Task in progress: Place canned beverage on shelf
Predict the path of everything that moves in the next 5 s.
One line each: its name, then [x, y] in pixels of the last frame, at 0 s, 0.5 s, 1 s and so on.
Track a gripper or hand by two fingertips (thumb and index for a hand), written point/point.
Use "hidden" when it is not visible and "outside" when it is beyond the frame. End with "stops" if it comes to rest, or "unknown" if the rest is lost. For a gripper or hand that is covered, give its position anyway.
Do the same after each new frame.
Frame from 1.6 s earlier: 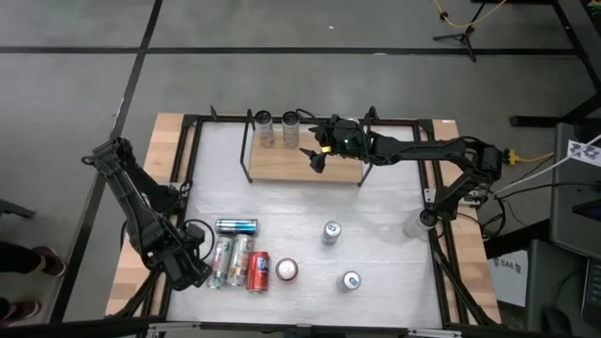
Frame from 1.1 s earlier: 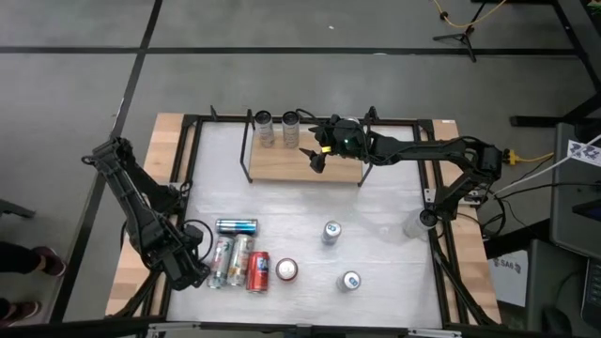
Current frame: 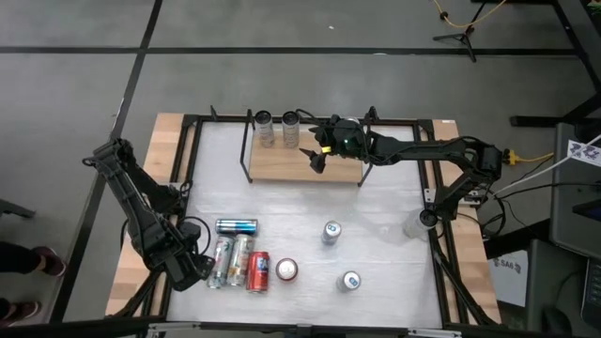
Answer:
clear can with black lid: hidden hidden hidden hidden hidden [194, 245] [216, 225] [238, 207] [252, 187] [264, 168] [266, 154]
robot's left gripper: [178, 261]/[198, 269] [179, 259]/[199, 266] [184, 259]/[204, 266] [185, 257]/[202, 263] [177, 248]/[193, 254] [180, 231]/[194, 238] [201, 211]/[212, 220] [225, 193]/[234, 204] [249, 175]/[253, 189] [262, 149]/[263, 164] [262, 138]/[261, 152]

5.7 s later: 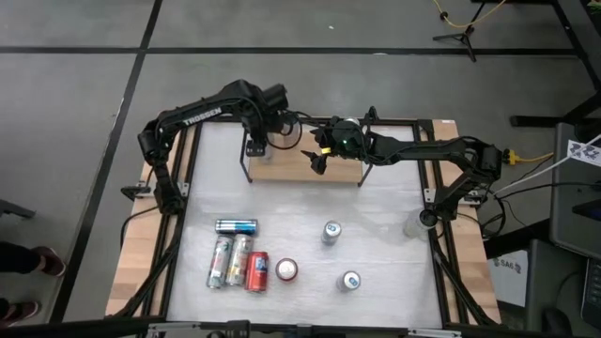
robot's left gripper: [260, 134]/[260, 147] [260, 134]/[259, 149] [260, 133]/[259, 150] [264, 128]/[263, 145] [266, 121]/[267, 139] [267, 135]/[271, 153] [271, 149]/[273, 162] [266, 159]/[267, 166] [262, 154]/[262, 158] [260, 147]/[260, 150] [259, 144]/[259, 147]

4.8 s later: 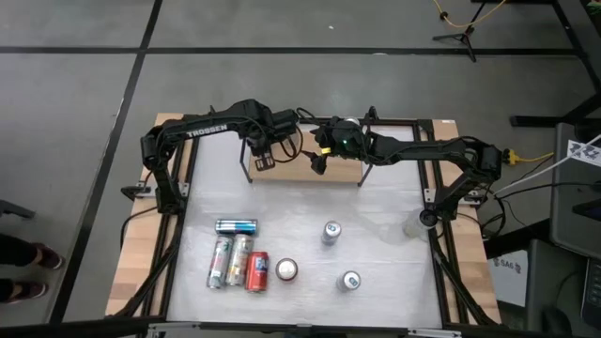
robot's left gripper: [259, 146]/[260, 148] [259, 144]/[259, 146] [259, 144]/[259, 146] [258, 144]/[259, 146] [266, 163]/[267, 165] [260, 175]/[261, 178] [254, 177]/[256, 183] [254, 163]/[256, 174] [253, 155]/[255, 165] [265, 166]/[267, 175] [267, 173]/[269, 182]
robot's right gripper: [302, 150]/[310, 132] [302, 150]/[310, 132] [302, 150]/[310, 132] [302, 150]/[310, 132] [302, 150]/[310, 132] [302, 150]/[310, 132] [306, 160]/[310, 140] [321, 185]/[316, 162] [338, 219]/[328, 196] [333, 225]/[329, 201] [325, 234]/[329, 212]

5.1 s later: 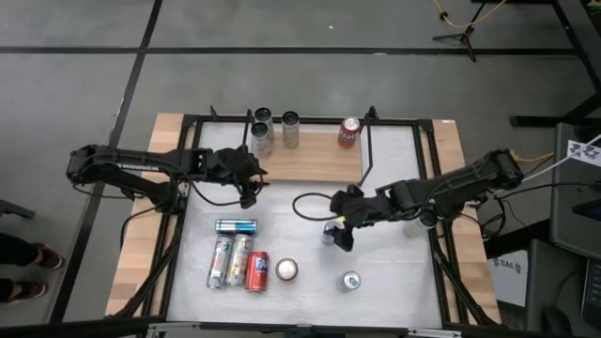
slim silver and blue can: [331, 233] [331, 233] [331, 233] [331, 233] [330, 233] [330, 233] [315, 214] [316, 164] [316, 142] [316, 131] [313, 131]
robot's right gripper: [324, 232]/[330, 212] [324, 233]/[333, 214] [325, 239]/[334, 220] [325, 239]/[335, 220] [324, 239]/[334, 221] [326, 235]/[332, 223] [311, 218]/[315, 205] [311, 168]/[314, 154] [315, 141]/[317, 128] [317, 131]/[319, 118] [313, 135]/[314, 123]

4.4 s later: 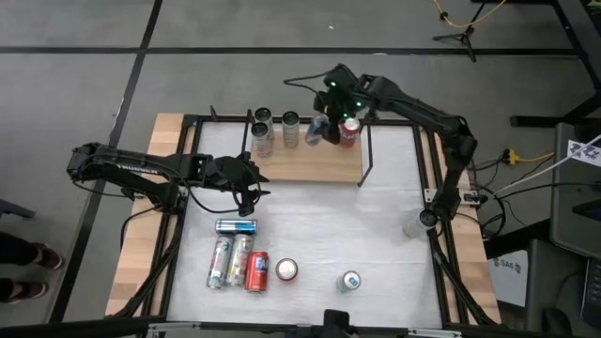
human hand: outside outside outside [346, 335]/[357, 325] [346, 335]/[357, 324] [343, 334]/[344, 318] [341, 333]/[336, 312] [339, 332]/[336, 309] stops

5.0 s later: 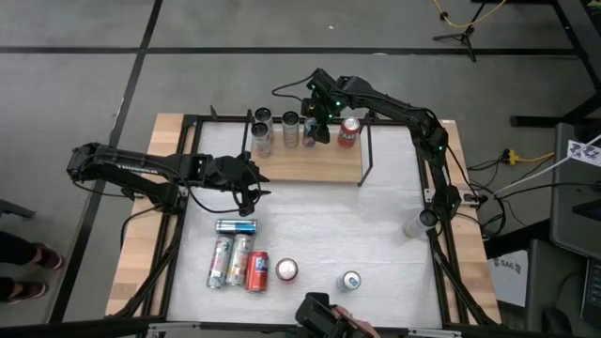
human hand: [338, 331]/[335, 307] [339, 331]/[335, 304] [340, 332]/[337, 304] [346, 334]/[346, 314] [349, 335]/[352, 319] outside outside outside outside outside outside
robot's left gripper: [269, 182]/[270, 192] [269, 182]/[270, 192] [269, 182]/[270, 192] [269, 182]/[270, 192] [269, 182]/[270, 192] [269, 182]/[270, 192] [269, 182]/[270, 192] [282, 177]/[283, 187] [286, 181]/[286, 191] [285, 190]/[284, 201] [284, 196]/[283, 207]
robot's right gripper: [308, 135]/[309, 123] [308, 135]/[309, 123] [308, 138]/[309, 120] [320, 132]/[321, 114] [320, 130]/[321, 112] [320, 174]/[319, 155] [335, 205]/[327, 183] [354, 212]/[352, 192] [343, 254]/[334, 230] [349, 280]/[346, 252] [349, 296]/[347, 268]

